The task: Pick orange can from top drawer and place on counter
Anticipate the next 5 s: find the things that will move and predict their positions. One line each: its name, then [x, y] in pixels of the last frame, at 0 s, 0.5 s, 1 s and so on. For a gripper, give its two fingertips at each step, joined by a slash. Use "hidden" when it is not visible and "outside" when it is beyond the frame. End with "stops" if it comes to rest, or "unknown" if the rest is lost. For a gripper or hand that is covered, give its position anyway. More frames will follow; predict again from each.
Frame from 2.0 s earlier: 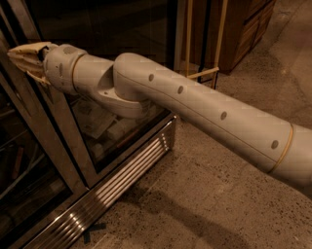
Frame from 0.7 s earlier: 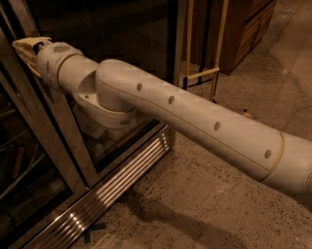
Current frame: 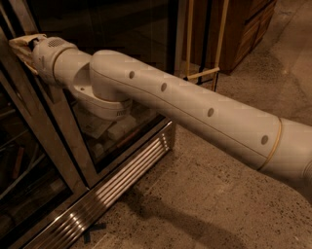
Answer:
robot gripper: [10, 41]/[12, 48] [6, 39]/[8, 46] [5, 39]/[7, 45] [4, 39]/[6, 43] [0, 34]/[0, 38] [2, 35]/[3, 39] [1, 35]/[2, 39] [0, 32]/[0, 37] [0, 30]/[0, 36] [5, 26]/[6, 31] [7, 25]/[8, 30]

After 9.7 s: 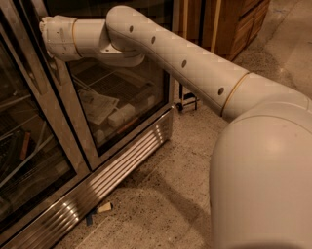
robot gripper: [9, 27]/[11, 32] [9, 27]/[11, 32] [9, 27]/[11, 32] [7, 14]/[22, 56] [4, 0]/[33, 81] stops

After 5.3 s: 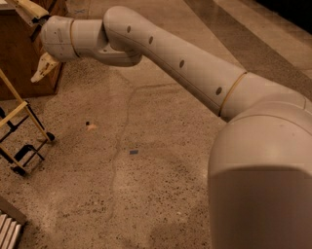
robot gripper: [4, 0]/[32, 81] [4, 0]/[32, 81] [4, 0]/[32, 81] [4, 0]/[32, 81] [4, 0]/[33, 81] [4, 0]/[32, 82] [2, 0]/[29, 84] [3, 0]/[32, 90] [10, 0]/[44, 105] [17, 0]/[55, 120] [19, 0]/[60, 125]

